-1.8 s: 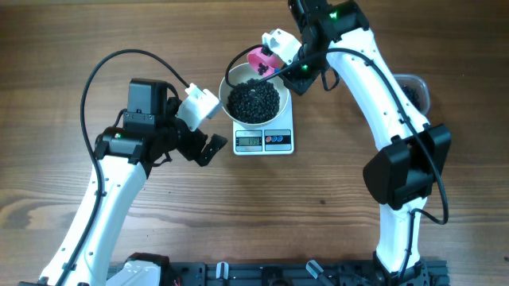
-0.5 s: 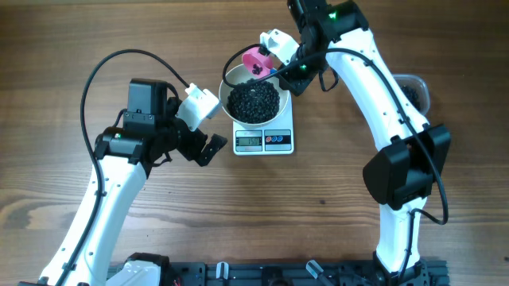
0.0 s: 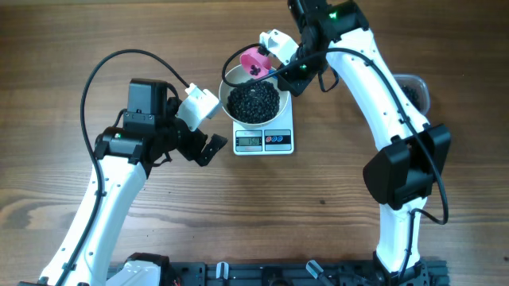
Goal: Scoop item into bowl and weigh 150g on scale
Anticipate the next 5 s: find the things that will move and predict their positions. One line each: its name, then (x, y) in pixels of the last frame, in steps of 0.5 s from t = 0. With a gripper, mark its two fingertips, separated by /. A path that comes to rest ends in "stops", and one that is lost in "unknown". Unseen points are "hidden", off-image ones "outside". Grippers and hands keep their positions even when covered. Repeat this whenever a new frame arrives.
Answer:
pink scoop with blue handle: (259, 64) (295, 43) (359, 34) (418, 41) (421, 71) (406, 95) hidden (368, 54) (278, 53) (265, 75) (272, 81)
robot's right gripper: (281, 86)/(282, 86) (303, 70)/(303, 70) (373, 67)/(374, 66) (424, 72)/(425, 72) (421, 112)/(421, 112) (410, 118)/(411, 118) (415, 115)/(416, 115) (374, 84)/(375, 84) (278, 73)/(278, 73) (279, 103)/(280, 102) (291, 102)/(292, 101)

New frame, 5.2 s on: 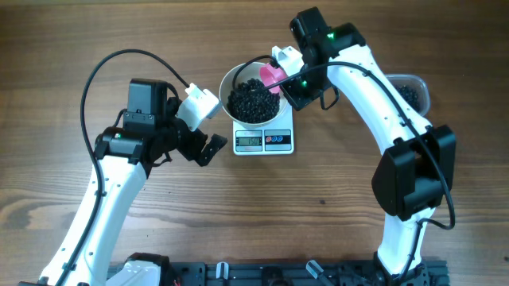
pink scoop with blue handle: (274, 80) (279, 76) (282, 75) (274, 57) (333, 26) (379, 38) (401, 66) (399, 93) (399, 91) (400, 88) (406, 80)
white bowl of black beans: (254, 94) (258, 91) (263, 87) stops
robot's right gripper: (292, 101)/(293, 101) (296, 99)/(297, 98) (301, 98)/(301, 98) (288, 83)/(289, 82) (345, 53)/(346, 53) (382, 75)/(383, 75) (399, 96)/(400, 97) (395, 119)/(395, 119) (395, 116)/(395, 116) (395, 114)/(396, 114) (397, 109)/(398, 109)

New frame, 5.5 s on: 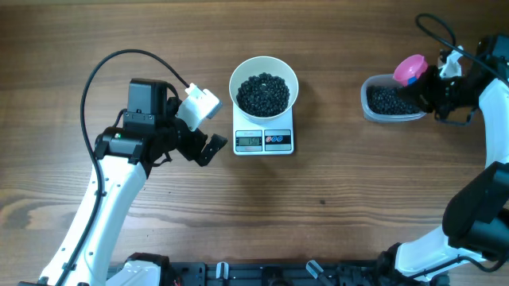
pink scoop with blue handle: (411, 71) (412, 67) (408, 69) (407, 73) (406, 76) (406, 77) (407, 75) (409, 71) (406, 54) (378, 19) (367, 12)
robot's right gripper: (400, 92)/(400, 93) (401, 86)/(402, 87) (393, 90)/(393, 91) (393, 91)/(394, 91) (392, 94)/(393, 95) (392, 94)/(393, 95) (393, 91)/(393, 92) (394, 89)/(394, 90) (388, 74)/(389, 75) (365, 46)/(365, 46) (331, 28)/(332, 28)

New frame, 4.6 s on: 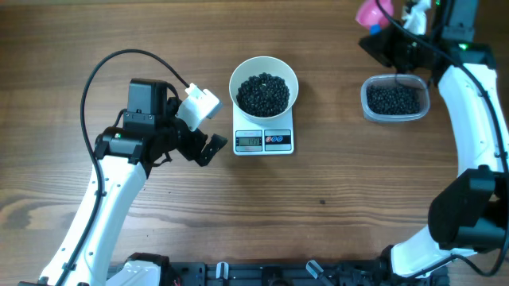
pink scoop with blue handle: (375, 14) (366, 11) (360, 9) (354, 7) (332, 10) (285, 27) (260, 56) (265, 78) (260, 91) stops
robot's right gripper: (357, 40)/(358, 40) (324, 30)/(324, 30) (332, 16)/(333, 17) (348, 39)/(349, 39) (335, 41)/(336, 41) (283, 64)/(284, 64) (274, 85)/(274, 85) (284, 103)/(285, 102) (284, 111)/(284, 111) (289, 111)/(289, 111) (289, 94)/(290, 93)

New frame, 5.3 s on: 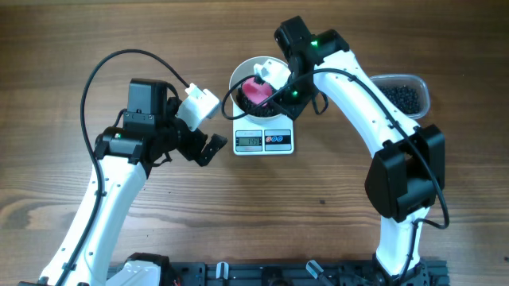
pink scoop with blue handle: (258, 93) (260, 94) (262, 87) (265, 78) (276, 64) hidden hidden hidden hidden hidden (381, 89)
robot's right gripper: (282, 112)/(282, 111) (282, 111)/(283, 111) (289, 103)/(289, 102) (286, 93)/(287, 93) (313, 79)/(313, 79) (342, 62)/(342, 62) (372, 100)/(373, 100) (398, 105)/(399, 105) (399, 103)/(400, 103) (390, 115)/(390, 115) (377, 118)/(377, 118)

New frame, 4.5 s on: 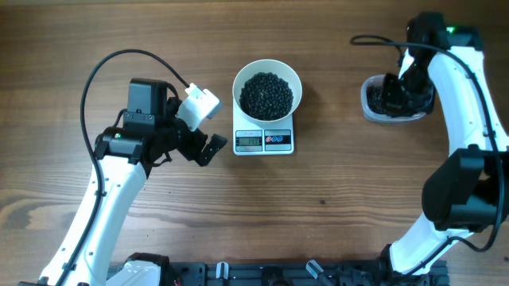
pink scoop with blue handle: hidden (381, 89) (383, 89) (372, 64) (352, 42) (302, 38) (280, 55) (271, 53) (299, 31) (341, 21) (351, 32)
robot's right gripper: (390, 115)/(390, 115) (377, 118)/(377, 118) (378, 119)/(379, 120) (377, 101)/(377, 101) (345, 67)/(346, 67) (303, 71)/(303, 71) (293, 94)/(293, 93) (298, 86)/(299, 86) (309, 67)/(310, 67) (323, 57)/(324, 57) (324, 56)/(324, 56)

